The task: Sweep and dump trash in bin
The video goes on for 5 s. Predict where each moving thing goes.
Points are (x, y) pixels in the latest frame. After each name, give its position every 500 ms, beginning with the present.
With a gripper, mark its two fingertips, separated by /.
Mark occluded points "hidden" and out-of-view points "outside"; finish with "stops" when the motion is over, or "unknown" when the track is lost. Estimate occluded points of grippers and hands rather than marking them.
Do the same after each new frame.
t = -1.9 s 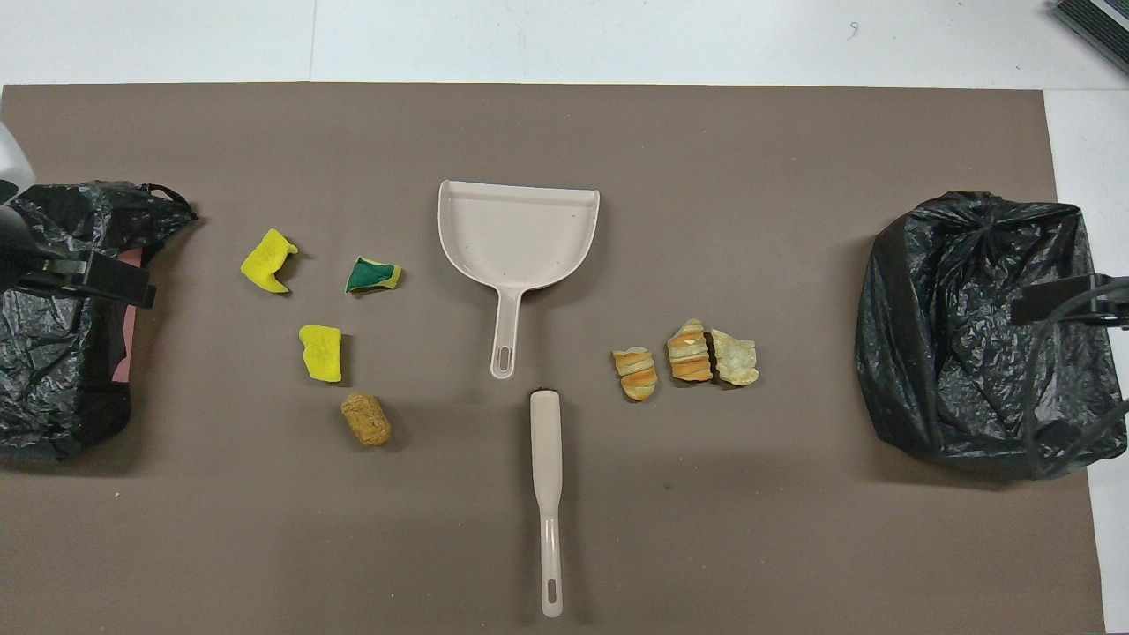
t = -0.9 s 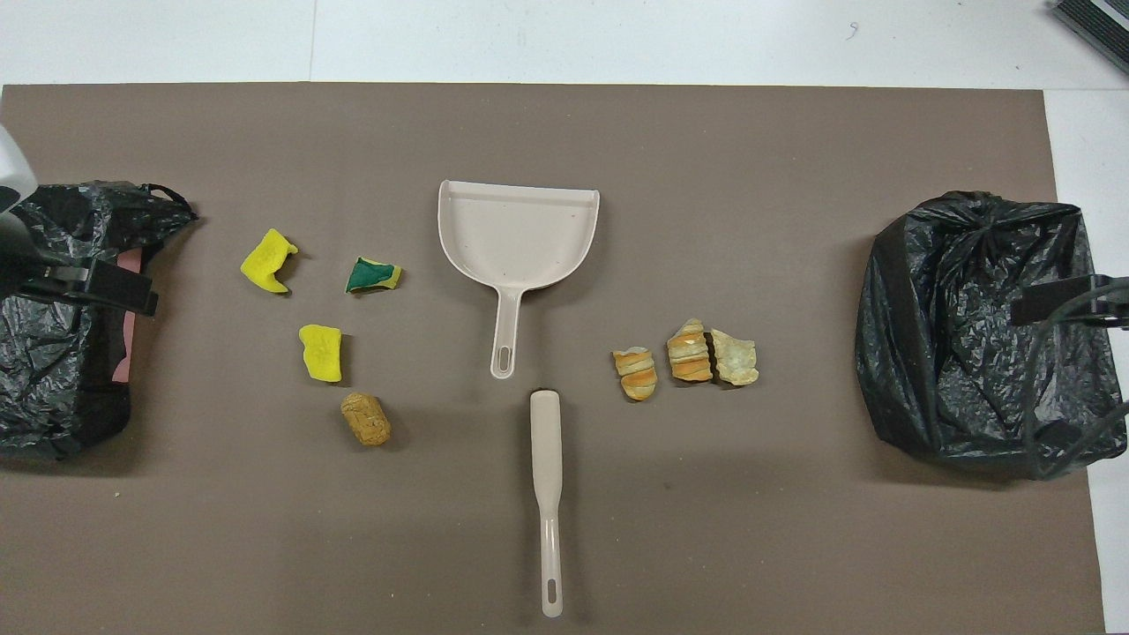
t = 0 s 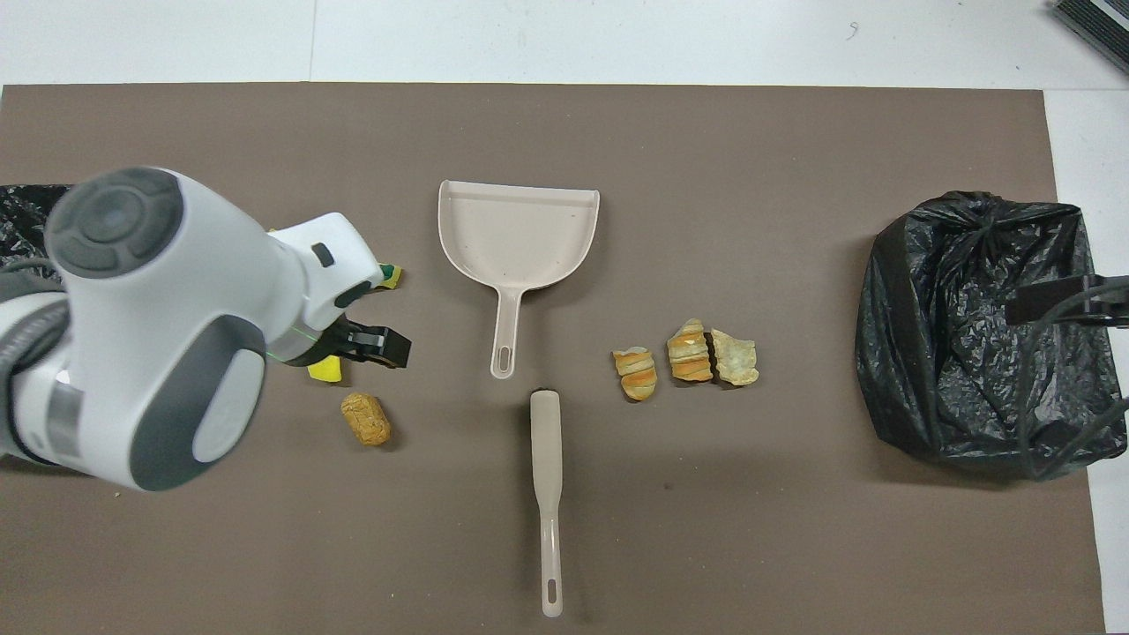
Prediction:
beige dustpan: (517, 254) (517, 254) (517, 254) (517, 254) (517, 254) (517, 254) (517, 254) (517, 254) (502, 248) (493, 235) (490, 233)
beige hand brush: (547, 499) (547, 499) (547, 499) (547, 499) (547, 499) (547, 499) (547, 499) (536, 482) (463, 483) (381, 439) (318, 401)
robot's left gripper: (391, 357)/(314, 343) (521, 442)/(449, 438) (574, 507)/(505, 507) (571, 522)/(509, 522) (569, 525)/(514, 526) (578, 539)/(525, 539) (572, 538)/(528, 539) (548, 514)/(530, 515) (477, 515)/(457, 517) (389, 469)/(369, 470) (322, 436)/(302, 436)
robot's right gripper: (1118, 314)/(1014, 311) (1118, 314)/(1014, 311) (1118, 314)/(1014, 312) (1111, 323)/(1008, 321) (1109, 325)/(1006, 324) (1107, 327)/(1005, 325) (1108, 327)/(1006, 326) (1108, 327)/(1006, 326) (1088, 332)/(988, 332) (1037, 343)/(939, 346) (1027, 349)/(930, 352)

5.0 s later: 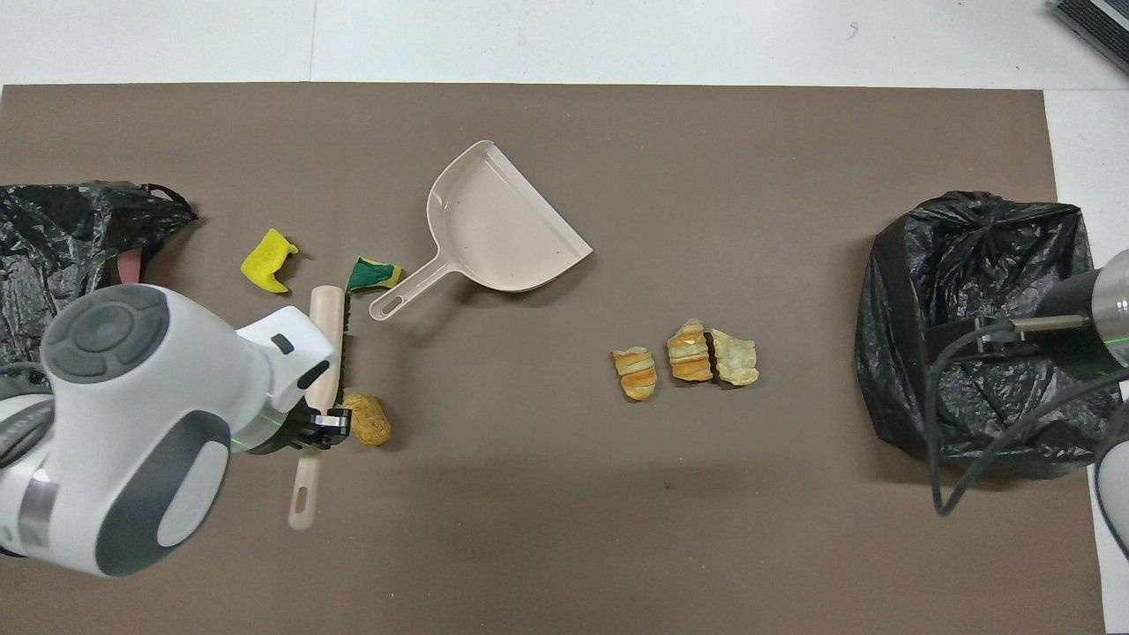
beige dustpan: (490, 233) (491, 233) (492, 241) (489, 243) (489, 243) (489, 243) (489, 243) (489, 243) (489, 243) (495, 242) (515, 263)
beige hand brush: (317, 402) (339, 379) (459, 434) (437, 417) (298, 337) (192, 286) (212, 294) (259, 326) (293, 349) (289, 347) (273, 345)
curved yellow sponge piece: (268, 261) (268, 261) (268, 261) (268, 261) (268, 261) (268, 261) (271, 262) (310, 278) (348, 303) stops
yellow sponge piece: hidden (321, 353) (321, 353) (321, 353) (321, 353) (321, 353) (321, 353) (326, 356) (339, 365) stops
robot's left gripper: (325, 437)/(304, 437) (341, 413)/(323, 412) (463, 470)/(444, 466) (443, 450)/(424, 449) (301, 375)/(282, 377) (197, 324)/(179, 325) (213, 329)/(196, 329) (261, 362)/(244, 359) (290, 385)/(273, 381) (287, 384)/(270, 380) (261, 375)/(243, 372)
robot's right gripper: (1028, 349)/(930, 352) (1020, 353)/(924, 355) (1021, 355)/(925, 357) (1020, 356)/(924, 359) (922, 331)/(832, 352) (679, 316)/(605, 340) (560, 333)/(496, 354) (561, 316)/(502, 337) (547, 313)/(505, 328) (542, 314)/(523, 324) (613, 290)/(599, 308)

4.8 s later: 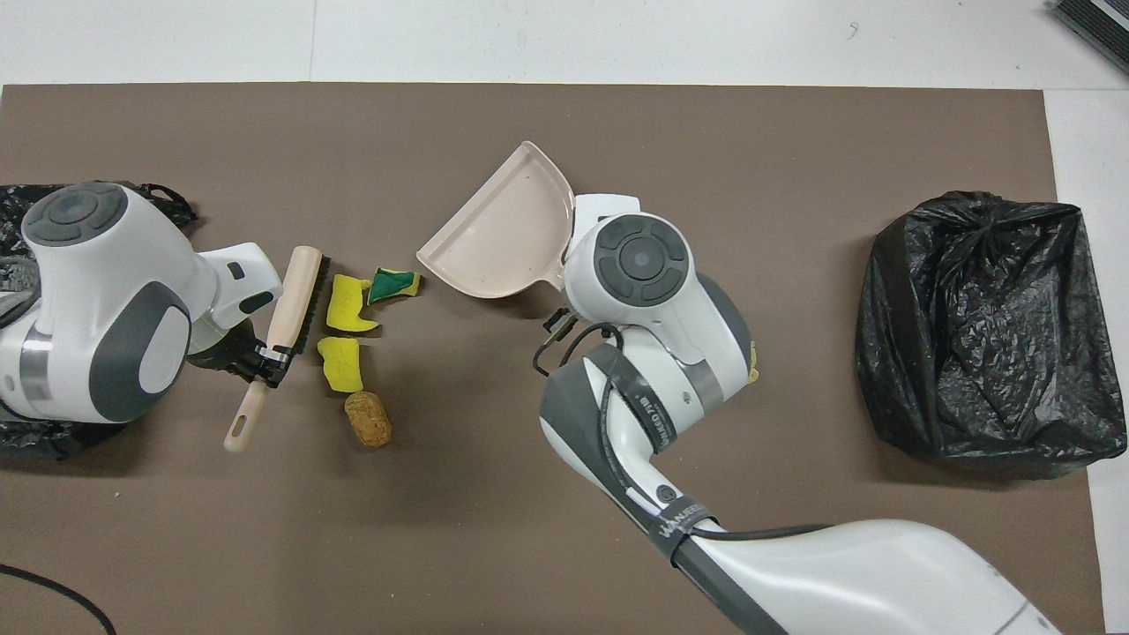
beige dustpan: (512, 238) (523, 313) (516, 349) (512, 356) (512, 356) (512, 356) (512, 356) (512, 356) (513, 355) (516, 346) (576, 287)
beige hand brush: (280, 342) (259, 352) (291, 363) (387, 389) (408, 399) (376, 417) (323, 470) (405, 475) (454, 451) (387, 417) (306, 400)
curved yellow sponge piece: (349, 303) (349, 303) (355, 305) (442, 323) (475, 329) (475, 328) (475, 328) (475, 327) (470, 325) (475, 316) (537, 249)
yellow sponge piece: (341, 365) (341, 365) (348, 365) (442, 386) (484, 395) (487, 395) (487, 395) (507, 383) (527, 367) (530, 360) (590, 307)
green and yellow sponge piece: (393, 282) (393, 282) (396, 283) (461, 296) (491, 301) (496, 300) (496, 300) (496, 300) (493, 300) (500, 290) (569, 226)
brown nugget: (367, 420) (367, 420) (371, 420) (383, 425) hidden hidden (392, 424) (450, 393) (497, 353) (502, 340) (560, 279)
robot's left gripper: (275, 378)/(257, 375) (248, 386)/(230, 386) (291, 396)/(273, 395) (382, 418)/(365, 414) (442, 431)/(425, 428) (371, 449)/(352, 452) (334, 505)/(316, 510) (421, 504)/(403, 509) (487, 485)/(470, 489) (405, 445)/(386, 450) (305, 436)/(286, 440)
robot's right gripper: (588, 292)/(572, 307) (621, 317)/(615, 339) (605, 346)/(604, 368) (605, 347)/(604, 368) (605, 347)/(604, 368) (605, 346)/(604, 368) (605, 346)/(604, 368) (606, 346)/(605, 367) (606, 346)/(605, 367) (608, 345)/(606, 366) (682, 298)/(677, 321)

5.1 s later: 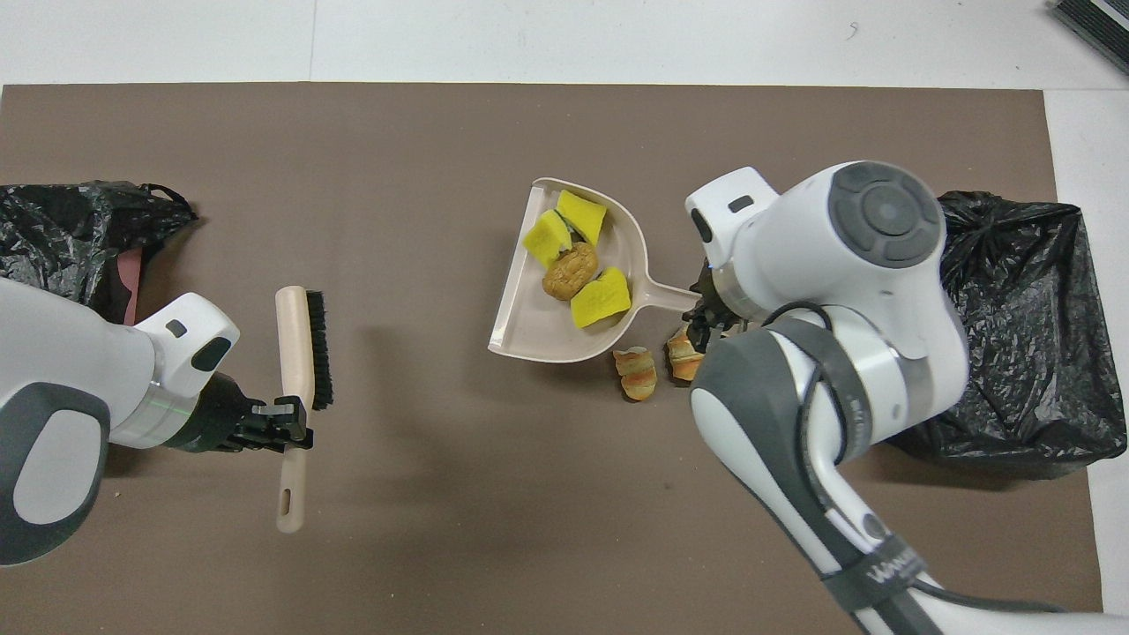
beige dustpan: (586, 277) (770, 254) (968, 288) (1085, 325) (1116, 350) (1127, 351) (1122, 351) (1122, 361) (1057, 354) (884, 326) (688, 297)
beige hand brush: (296, 399) (397, 436) (451, 466) (485, 485) (494, 489) stops
curved yellow sponge piece: (547, 238) (728, 214) (930, 248) (1038, 289) (1049, 307) (1050, 296) (1024, 302) (1008, 309) hidden (1018, 310) (1018, 310)
yellow sponge piece: (600, 298) (781, 283) (981, 317) (1090, 347) (1096, 369) (1090, 373) (1064, 372) (1024, 367) hidden hidden (1027, 363)
green and yellow sponge piece: (580, 215) (765, 191) (964, 222) (1061, 259) (1028, 311) (991, 346) (993, 348) (990, 347) hidden hidden (991, 346)
brown nugget: (570, 270) (749, 251) (947, 287) (1045, 332) (1026, 387) (996, 415) (991, 413) (991, 413) hidden hidden (991, 413)
robot's left gripper: (306, 437)/(288, 441) (411, 471)/(392, 474) (490, 503)/(472, 505) (497, 515)/(470, 518) (467, 435)/(400, 450) (333, 359)/(264, 370) (218, 321)/(139, 322) (155, 301)/(61, 299) (146, 300)/(52, 300) stops
robot's right gripper: (698, 293)/(692, 316) (899, 279)/(892, 304) (1125, 305)/(1118, 331) outside outside outside outside outside outside (1011, 391)/(988, 416) (745, 388)/(719, 400)

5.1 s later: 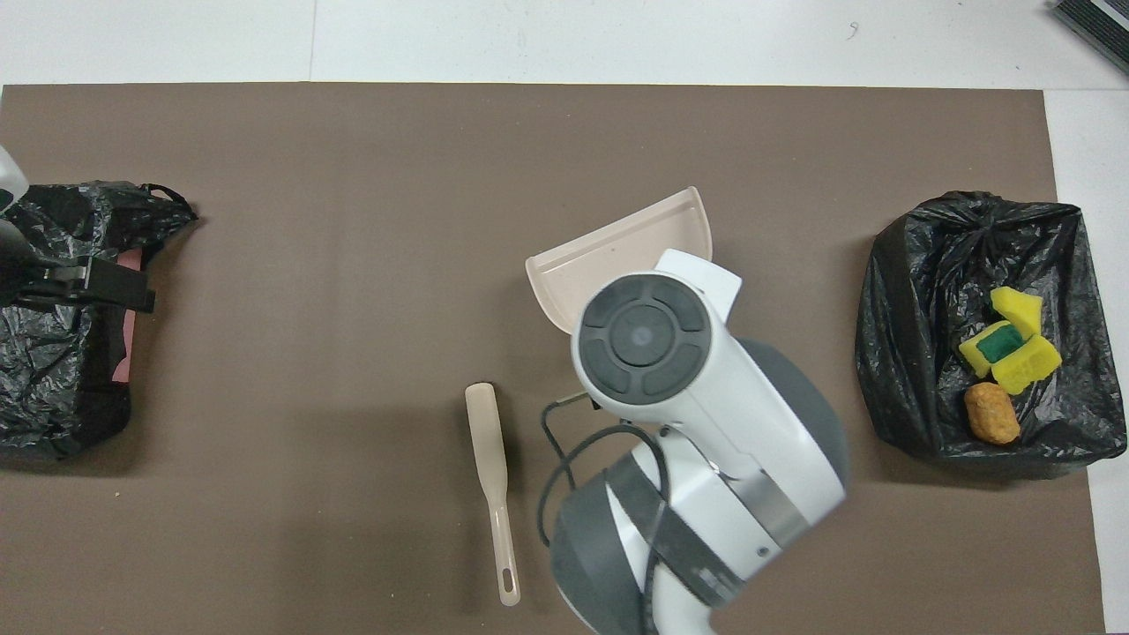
beige dustpan: (635, 289) (528, 239) (501, 233) (495, 234) (494, 235) (494, 235) (494, 235) (494, 235) (490, 234) (471, 232) (462, 229)
beige hand brush: (494, 489) (494, 489) (494, 489) (494, 489) (494, 489) (494, 489) (494, 489) (494, 489) (496, 486) (508, 475) (602, 425)
robot's left gripper: (144, 300)/(50, 300) (144, 300)/(50, 300) (144, 300)/(50, 300) (148, 292)/(54, 291) (245, 264)/(157, 262) (358, 247)/(279, 252) (458, 283)/(387, 284) (508, 294)/(442, 296) (512, 305)/(476, 309) (484, 304)/(462, 306) (435, 301)/(413, 295)
robot's right gripper: (680, 375)/(654, 384) (544, 319)/(520, 320) (517, 301)/(494, 302) (514, 304)/(486, 306) (526, 323)/(453, 327) (548, 454)/(472, 469) (544, 530)/(476, 550) (531, 531)/(472, 549) (512, 532)/(493, 539) (520, 522)/(502, 528) (619, 480)/(599, 484)

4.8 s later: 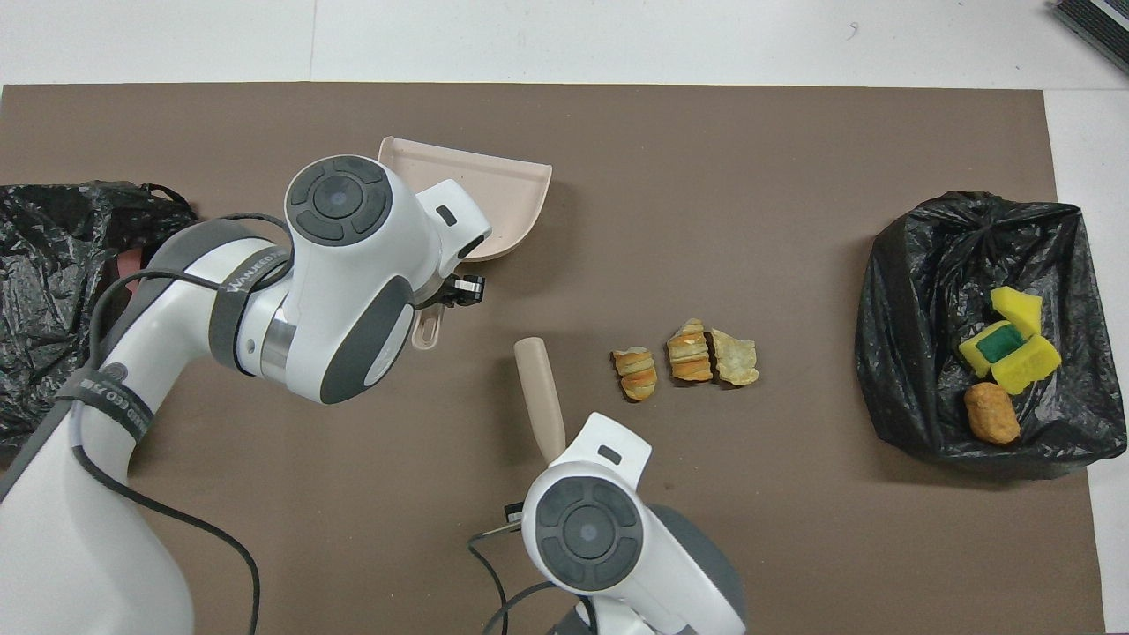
beige dustpan: (459, 220) (468, 250) (454, 321) (477, 348) (500, 365) (501, 369) (480, 352) (431, 317) (325, 283) (186, 292) (44, 336)
beige hand brush: (554, 448) (694, 381) (784, 359) (793, 385) (697, 419) (601, 442) (604, 453) (596, 500) (573, 530) stops
small striped croissant piece: (635, 372) (635, 372) (635, 372) (635, 372) (571, 382) (494, 389) (463, 376) (417, 346) (317, 317) (181, 327) (38, 367)
large striped croissant piece: (688, 353) (688, 353) (688, 353) (688, 353) (612, 368) (533, 375) (507, 362) (462, 326) (361, 292) (225, 302) (89, 345)
pale pastry piece: (734, 358) (734, 358) (734, 358) (734, 358) (648, 382) (559, 397) (539, 388) (495, 350) (395, 316) (257, 332) (120, 381)
robot's left gripper: (449, 298)/(426, 295) (408, 319)/(390, 306) (362, 353)/(355, 331) (381, 370)/(377, 348) (410, 391)/(406, 370) (415, 399)/(411, 377) (396, 390)/(391, 369) (337, 362)/(331, 341) (224, 337)/(218, 314) (75, 346)/(70, 321) outside
robot's right gripper: (576, 495)/(557, 500) (716, 430)/(695, 433) (809, 416)/(788, 420) (830, 436)/(811, 441) (722, 474)/(705, 479) (618, 502)/(601, 507) (616, 518)/(596, 520) (622, 576)/(601, 576) (586, 599)/(566, 601) (582, 588)/(563, 589) (600, 560)/(533, 567)

